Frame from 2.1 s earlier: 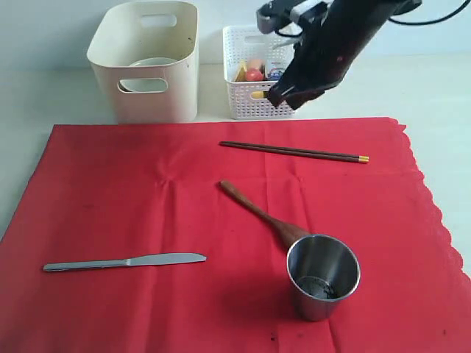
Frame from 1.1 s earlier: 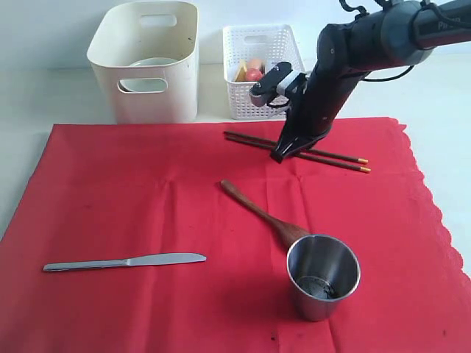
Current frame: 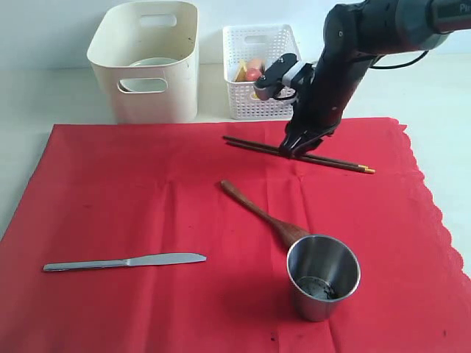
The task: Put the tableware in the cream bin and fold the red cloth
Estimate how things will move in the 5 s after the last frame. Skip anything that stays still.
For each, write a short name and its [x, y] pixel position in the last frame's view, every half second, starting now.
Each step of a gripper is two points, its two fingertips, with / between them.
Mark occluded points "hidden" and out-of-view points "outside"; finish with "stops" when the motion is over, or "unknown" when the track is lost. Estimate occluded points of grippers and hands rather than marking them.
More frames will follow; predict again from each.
pair of dark chopsticks: [298, 154] [298, 157] [302, 148] [268, 105] [214, 51] [134, 4] [138, 50] [146, 57] stops
robot's right gripper: [292, 155]/[305, 141] [297, 171]/[310, 155] [305, 168]/[308, 164] [294, 126]/[296, 123] [196, 41]/[199, 41] outside outside outside [288, 116]/[288, 116] [350, 231]/[373, 215] [308, 261]/[343, 233]

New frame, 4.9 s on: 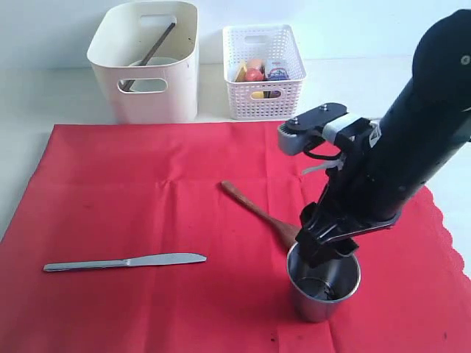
steel cup: [322, 277] [319, 270] [255, 141] [188, 58] [153, 32] [152, 65] [152, 72] stops
robot's right gripper: [302, 260]/[337, 232] [329, 255]/[331, 254] [267, 103]/[269, 102] [202, 52]/[204, 52] [164, 8]/[166, 8] [140, 13]/[180, 20] outside [291, 162]/[292, 162] [269, 211]/[290, 195] [251, 234]/[271, 217] [268, 230]/[275, 224]

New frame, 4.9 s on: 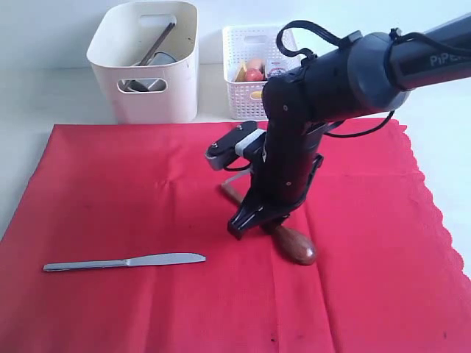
brown wooden spoon: [271, 226] [270, 188] [244, 110] [211, 43] [156, 1] [150, 32] [144, 62] [142, 74] stops
silver table knife: [125, 262] [125, 262] [125, 262] [125, 262] [125, 262] [125, 262] [125, 262] [125, 262] [125, 262] [125, 262] [122, 272]
robot's right gripper: [264, 229]/[272, 222] [263, 192]/[271, 186] [236, 119]/[245, 113] [201, 41]/[212, 36] outside [130, 7]/[138, 4] [117, 20]/[155, 6] outside [134, 156]/[134, 156] [96, 293]/[113, 247] [88, 304]/[103, 262]

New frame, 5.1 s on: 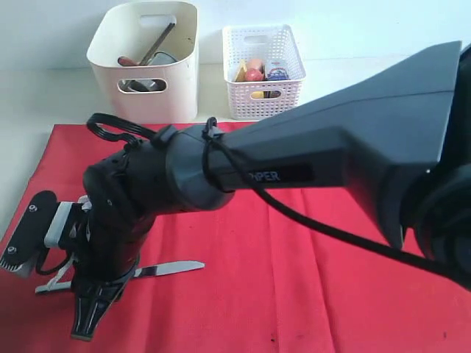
steel cup: [152, 72] [152, 72] [152, 72] [152, 72] [162, 61] stops
silver table knife: [120, 277] [111, 224] [134, 13] [140, 35] [133, 65] stops
robot's right gripper: [91, 302]/[102, 270] [83, 238]/[87, 228] outside outside outside [160, 8]/[160, 8] [283, 150]/[283, 150] [296, 194]/[296, 194] [289, 176]/[289, 176] [290, 167]/[291, 167] [283, 212]/[283, 211]

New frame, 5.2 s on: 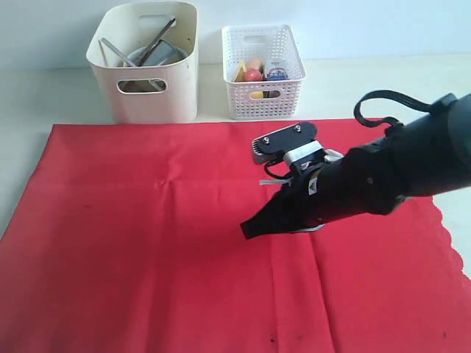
red scalloped cloth: [232, 246] [232, 246] [232, 246] [228, 245] [211, 241] [193, 236] [232, 243] [274, 250] [274, 250] [286, 250] [293, 250]
robot's left gripper: outside [24, 149]/[57, 146] [73, 178]/[129, 184] [99, 178]/[117, 180] [72, 176]/[75, 176] [78, 95]/[81, 96] [301, 126]/[303, 128] [397, 180]/[448, 229] [328, 186]/[332, 191] [278, 259]/[278, 260] [394, 344]/[394, 346]
robot's right gripper: [274, 217]/[274, 217] [274, 226]/[275, 226] [275, 227]/[276, 227] [276, 228]/[276, 228] [278, 229]/[278, 229] [305, 139]/[305, 139] [404, 32]/[404, 32] [413, 35]/[413, 35] [413, 36]/[413, 36] [391, 47]/[391, 47] [402, 51]/[402, 51]

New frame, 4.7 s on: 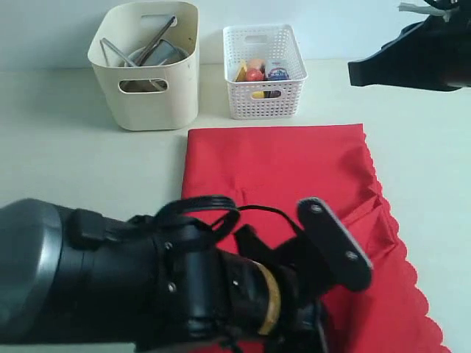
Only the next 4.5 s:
red scalloped cloth: [293, 250] [293, 250] [293, 250] [326, 249] [400, 247] [412, 225] [408, 198] [405, 176] [402, 170] [390, 145]
robot's left gripper: [349, 308]/[350, 309] [328, 287]/[329, 288] [174, 211]/[175, 211] [131, 213]/[132, 214] [131, 215]/[132, 215] [134, 216]/[135, 217] [146, 234]/[147, 235] [141, 240]/[141, 241] [140, 240]/[141, 241] [138, 243]/[138, 244]
robot's right gripper: [385, 51]/[385, 51] [377, 74]/[378, 74] [294, 204]/[295, 204] [337, 221]/[337, 220] [455, 218]/[455, 217] [459, 189]/[459, 189] [387, 190]/[388, 190] [394, 149]/[394, 149] [416, 165]/[417, 165] [382, 123]/[383, 123]

